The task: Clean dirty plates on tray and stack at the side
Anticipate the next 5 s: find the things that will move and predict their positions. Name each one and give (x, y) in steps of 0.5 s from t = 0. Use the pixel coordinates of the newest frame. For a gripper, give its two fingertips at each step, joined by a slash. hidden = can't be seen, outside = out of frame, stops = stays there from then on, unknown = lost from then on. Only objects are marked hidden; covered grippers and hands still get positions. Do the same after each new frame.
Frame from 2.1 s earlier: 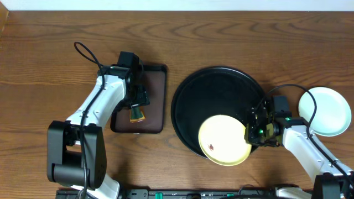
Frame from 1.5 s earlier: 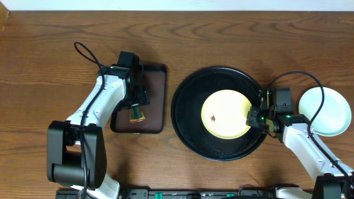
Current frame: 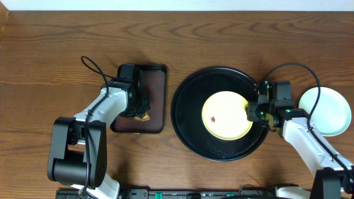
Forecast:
yellow plate: (227, 116) (227, 116) (224, 113) (224, 113) (224, 113) (224, 113) (224, 113) (223, 113) (220, 112) stops
green and orange sponge: (140, 111) (142, 114) (143, 115) (179, 107) (207, 101) (209, 104) (213, 105) (219, 102) (205, 104) (207, 113) (210, 115)
robot's left gripper: (141, 110)/(142, 109) (136, 115)/(147, 112) (144, 117)/(145, 117) (159, 94)/(160, 94) (214, 104)/(215, 104) (210, 115)/(212, 115) (213, 102)/(214, 102) (216, 98)/(218, 99) (199, 104)/(201, 104) (219, 111)/(220, 111) (199, 115)/(200, 115)
robot's right gripper: (246, 108)/(255, 108) (246, 108)/(250, 108) (246, 108)/(246, 108) (246, 108)/(246, 108) (246, 108)/(246, 108) stops

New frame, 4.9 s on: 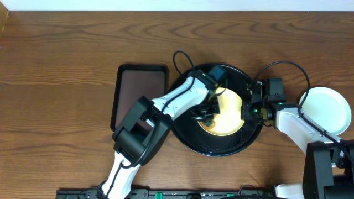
yellow plate: (220, 112) (220, 108) (220, 109) (220, 108) (220, 109) (220, 110) (220, 109) (220, 108) (224, 105) (228, 102) (222, 103)
green and orange sponge: (208, 119) (217, 95) (220, 97) (216, 104) (218, 111) (218, 112) (211, 104) (199, 98) (167, 100) (136, 102) (136, 105)
robot's left gripper: (206, 120)/(207, 120) (206, 89)/(207, 89) (206, 91)/(207, 91) (215, 104)/(216, 104) (228, 125)/(229, 125) (205, 107)/(206, 107) (195, 96)/(197, 96) (201, 103)/(203, 103) (155, 83)/(156, 83) (130, 101)/(135, 100) (123, 106)/(144, 103)
robot's right gripper: (244, 110)/(244, 110) (244, 109)/(244, 109) (244, 109)/(244, 109) (244, 109)/(244, 109) (244, 109)/(244, 109) (244, 109)/(244, 109) (244, 109)/(244, 109) (244, 109)/(244, 109) (246, 108)/(246, 108) (254, 97)/(254, 97) (248, 95)/(248, 95)

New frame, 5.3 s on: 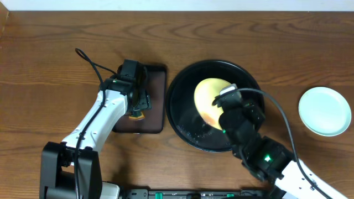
yellow plate: (217, 104) (227, 96) (228, 95) (228, 95) (229, 94) (230, 94) (229, 97) (226, 104) (278, 88) (307, 99) (324, 111)
robot's right gripper: (240, 95)/(240, 95) (242, 93)/(242, 93) (239, 91)/(239, 91) (240, 91)/(240, 91) (240, 91)/(240, 91) (240, 91)/(240, 91) (242, 91)/(242, 91) (250, 96)/(250, 96) (305, 99)/(305, 99) (347, 123)/(347, 123) (341, 102)/(352, 127)

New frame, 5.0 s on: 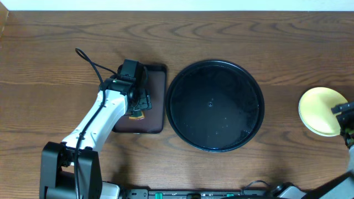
robot's left gripper: (123, 106)/(144, 103) (123, 106)/(144, 103) (123, 106)/(144, 103) (123, 106)/(144, 103) (123, 106)/(144, 103) (123, 106)/(144, 103) (118, 99)/(141, 95) (90, 118)/(111, 110) (96, 117)/(115, 110) stops
robot's right gripper: (341, 102)/(352, 127) (258, 97)/(281, 97) (236, 116)/(258, 105) (242, 132)/(270, 116) (241, 122)/(270, 109) stops

